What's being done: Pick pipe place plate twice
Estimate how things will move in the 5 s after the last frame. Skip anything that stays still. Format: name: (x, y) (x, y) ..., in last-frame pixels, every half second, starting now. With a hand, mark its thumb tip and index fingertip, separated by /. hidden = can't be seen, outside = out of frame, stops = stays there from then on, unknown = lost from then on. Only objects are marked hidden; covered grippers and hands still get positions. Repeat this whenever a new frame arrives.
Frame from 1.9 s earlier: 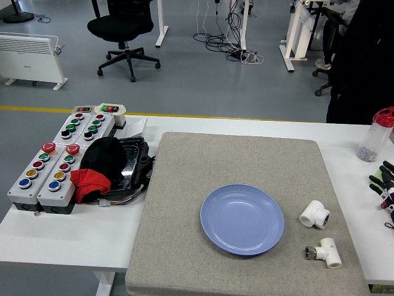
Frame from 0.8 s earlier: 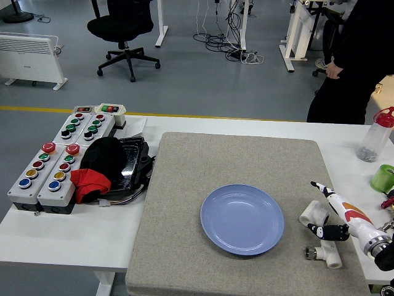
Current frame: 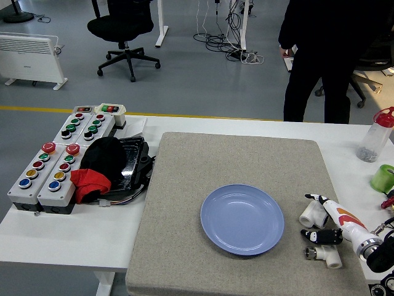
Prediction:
white plastic tee pipe fitting: (315, 215) (316, 213) (292, 195) (227, 207) (219, 224) stops
black and white robot hand: (301, 231)/(305, 195) (306, 219)/(305, 197) (282, 202)/(280, 179) (218, 217)/(213, 192) (219, 235)/(209, 189) (233, 213)/(230, 167) (276, 230)/(267, 183) (313, 249)/(300, 203) (323, 264)/(312, 219) (324, 264)/(316, 221) (322, 258)/(314, 225)
human hand on the left: outside (347, 47)/(350, 49) outside outside outside outside outside outside (312, 44)/(306, 45) (331, 64)/(327, 63) (354, 89)/(350, 89)
human hand on the right: (282, 54)/(286, 56) (273, 43)/(276, 45) (280, 43)/(284, 44) (278, 41)/(283, 43) (261, 47)/(265, 48) (269, 58)/(273, 60) (304, 58)/(308, 60) (340, 63)/(343, 64) (371, 76)/(373, 78) outside outside

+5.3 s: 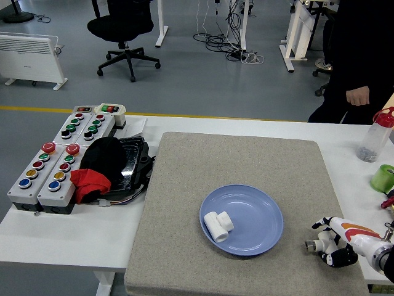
white plastic tee pipe fitting: (219, 226) (219, 226) (219, 226) (219, 226) (219, 226) (219, 226) (219, 226) (219, 226) (219, 226) (219, 226) (225, 221)
white tee pipe fitting with metal connector: (323, 244) (313, 228) (276, 210) (262, 216) (257, 223) stops
black and white robot hand: (321, 255)/(312, 227) (310, 236)/(303, 212) (273, 218)/(266, 195) (259, 226)/(251, 203) (256, 229)/(245, 199) (267, 198)/(264, 164) (314, 179)/(320, 145) (352, 187)/(355, 155) (367, 197)/(361, 170) (367, 196)/(357, 171) (371, 195)/(356, 172)
human hand on the left: (368, 104)/(363, 104) (377, 75)/(377, 86) (369, 2)/(382, 25) outside outside (332, 1)/(331, 7) (347, 37)/(342, 43) (319, 63)/(312, 70) (270, 84)/(260, 93) (274, 166)/(252, 183) (264, 210)/(251, 231)
human hand on the right: outside outside outside outside outside (378, 14)/(374, 20) (367, 42)/(358, 50) outside outside (372, 113)/(376, 118) outside

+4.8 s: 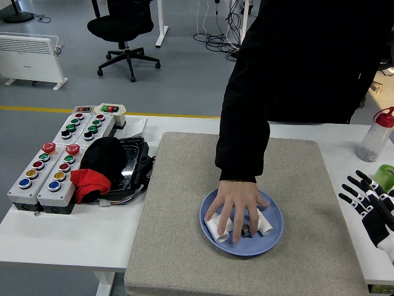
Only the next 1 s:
white plastic tee pipe fitting: (219, 226) (235, 213) (292, 217)
white tee pipe fitting with metal connector: (257, 223) (263, 226) (323, 238)
black and white robot hand: (371, 195)/(356, 171) (372, 195)/(355, 172) (380, 195)/(362, 174)
human hand on the left: (268, 205)/(252, 235) (258, 217)/(249, 226) (316, 224)/(308, 234)

